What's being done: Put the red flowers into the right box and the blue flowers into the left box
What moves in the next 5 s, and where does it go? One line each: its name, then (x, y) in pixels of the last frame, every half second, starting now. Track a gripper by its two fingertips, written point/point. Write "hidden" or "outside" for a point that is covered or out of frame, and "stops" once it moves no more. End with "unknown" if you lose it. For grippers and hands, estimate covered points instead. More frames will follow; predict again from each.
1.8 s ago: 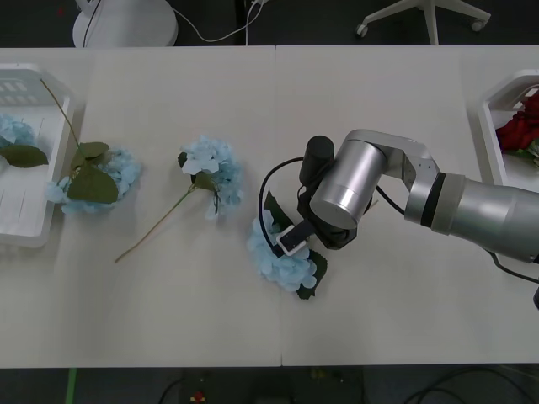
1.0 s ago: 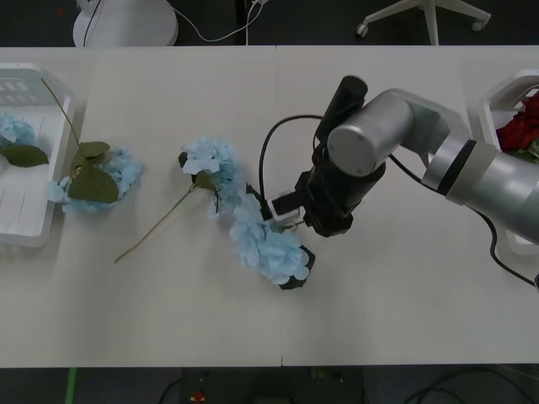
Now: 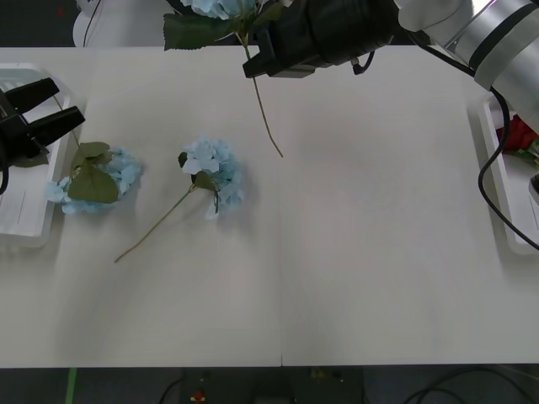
blue hydrangea flower: (227, 25) (204, 20) (180, 15) (156, 10) (154, 10) (152, 11) (149, 13) (150, 14) (148, 12) (38, 17) hidden
robot's left gripper: (76, 113)/(55, 87) (34, 141)/outside (45, 145)/(12, 89) (95, 113)/(83, 96) (131, 108)/(125, 101) (188, 114)/(181, 108) (210, 111)/(206, 110) (209, 113)/(209, 113) (207, 110)/(207, 110) (76, 76)/(76, 76) outside
robot's right gripper: (245, 68)/(245, 68) (212, 57)/(212, 57) (181, 57)/(182, 57) (181, 57)/(181, 57) (180, 57)/(181, 57) (177, 59)/(177, 59) (174, 60)/(175, 60) (173, 59)/(178, 60) (157, 55)/(199, 57) (216, 84)/(244, 68) (360, 127)/(356, 87)

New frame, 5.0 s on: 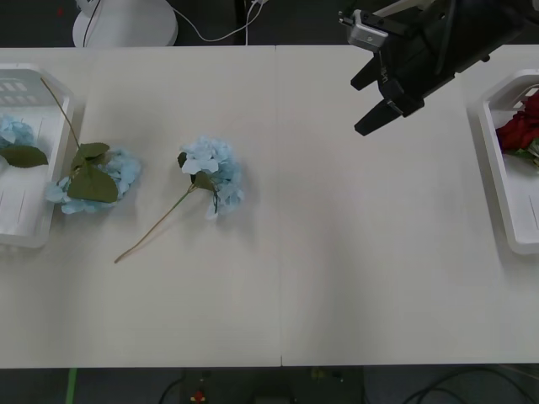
robot's left gripper: outside outside outside outside outside outside outside outside outside (0, 111)/(37, 129) (10, 120)/(52, 137)
robot's right gripper: (360, 127)/(356, 87) (368, 130)/(365, 83) (366, 111)/(368, 69) (373, 129)/(376, 90) (356, 133)/(363, 95) (360, 148)/(366, 106) stops

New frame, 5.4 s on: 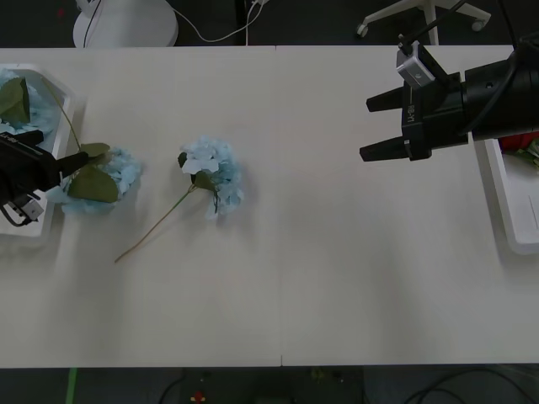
blue hydrangea flower: (92, 166) (92, 166) (96, 167) (103, 153) (100, 110) (45, 33) (15, 17) (10, 70) hidden hidden hidden
robot's left gripper: (45, 136)/(84, 155) (67, 132)/(107, 151) (90, 128)/(103, 134) (94, 122)/(94, 123) (69, 75)/(69, 75) outside (1, 78)/(0, 78) outside outside outside outside

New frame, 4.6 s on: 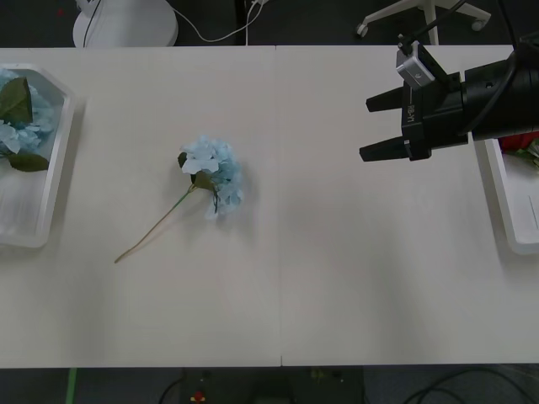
blue hydrangea flower: (200, 185) (200, 185) (200, 185) (200, 185) (200, 185) (200, 185) (200, 185) (194, 159) (185, 127) hidden hidden
robot's left gripper: outside outside (56, 174)/(41, 134) (133, 196)/(110, 165) (163, 218)/(142, 187) (175, 226)/(154, 194) (182, 225)/(166, 202) (169, 215)/(169, 214) (156, 166)/(156, 166) outside outside

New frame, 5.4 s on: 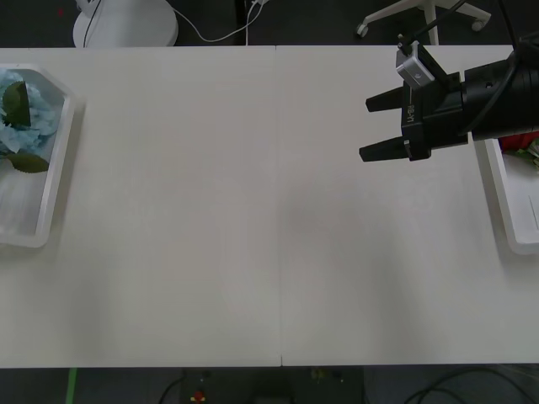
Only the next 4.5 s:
blue hydrangea flower: hidden hidden (15, 129) (44, 141) (49, 165) (54, 185) stops
robot's left gripper: outside outside (18, 114)/outside (81, 78)/(67, 82) (108, 74)/(99, 72) (138, 52)/(85, 17) (134, 134)/(100, 99) (118, 153)/(108, 109) (111, 159)/(109, 117) (109, 165)/(110, 123)

